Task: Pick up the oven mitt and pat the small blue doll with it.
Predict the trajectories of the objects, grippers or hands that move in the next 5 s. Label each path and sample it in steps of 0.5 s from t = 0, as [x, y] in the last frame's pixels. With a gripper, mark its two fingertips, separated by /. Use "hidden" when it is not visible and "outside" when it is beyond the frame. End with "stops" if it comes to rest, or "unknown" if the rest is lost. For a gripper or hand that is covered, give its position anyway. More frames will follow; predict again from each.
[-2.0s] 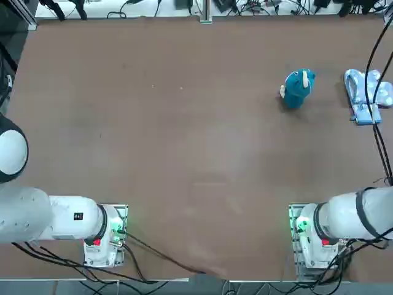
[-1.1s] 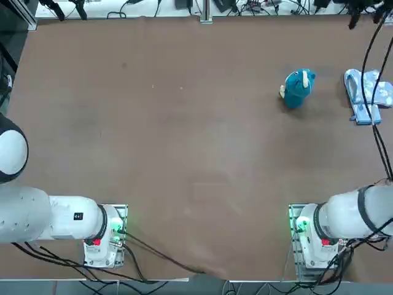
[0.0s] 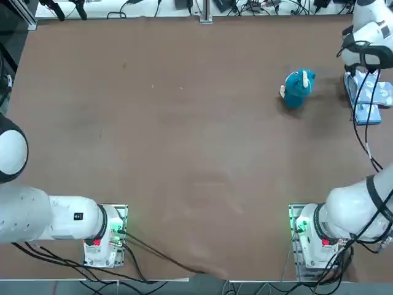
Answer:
light blue patterned oven mitt: [373, 90] [373, 90] [373, 90] [373, 90] [373, 91] [372, 87] [371, 78] [360, 75] [338, 76] [320, 75] [321, 64]
right gripper: [353, 75]/[375, 71] [352, 84]/[373, 82] [352, 90]/[371, 90] [356, 94]/[367, 94] [358, 94]/[365, 94] [361, 88]/[366, 88] [370, 69]/[375, 69] [362, 58]/[367, 59] [340, 57]/[344, 58] [322, 53]/[328, 55] [323, 43]/[329, 45]

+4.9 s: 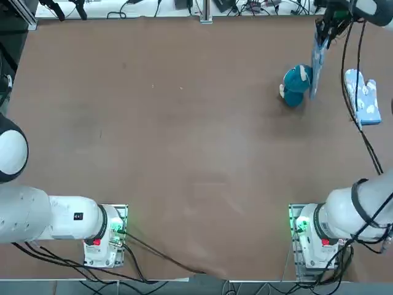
light blue patterned oven mitt: [317, 63] [333, 65] [324, 69] [321, 66] [330, 65] [331, 70] [333, 64] [336, 58] [359, 61] [381, 65] [390, 78]
right gripper: [320, 43]/[325, 45] [332, 44]/[338, 45] [324, 48]/[330, 49] [322, 45]/[327, 47] [331, 42]/[336, 44] [332, 46]/[337, 48] [336, 42]/[341, 43] [340, 37]/[345, 38] [358, 45]/[363, 46] [376, 53]/[381, 54] [383, 68]/[388, 68]

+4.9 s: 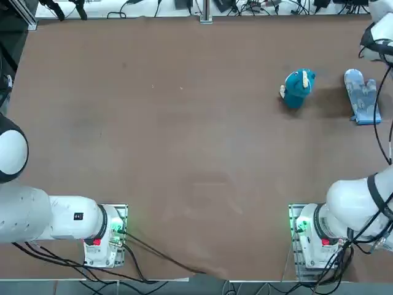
light blue patterned oven mitt: [392, 74] [383, 91] [374, 96] [366, 98] [362, 98] stops
right gripper: [387, 63]/[392, 64] [373, 81]/[378, 82] [359, 89]/[364, 90] [347, 95]/[355, 94] [339, 93]/[355, 88] [337, 84]/[357, 75] [338, 60]/[359, 52] [337, 26]/[358, 22] [332, 11]/[353, 9] [327, 14]/[348, 12] [327, 20]/[349, 18]

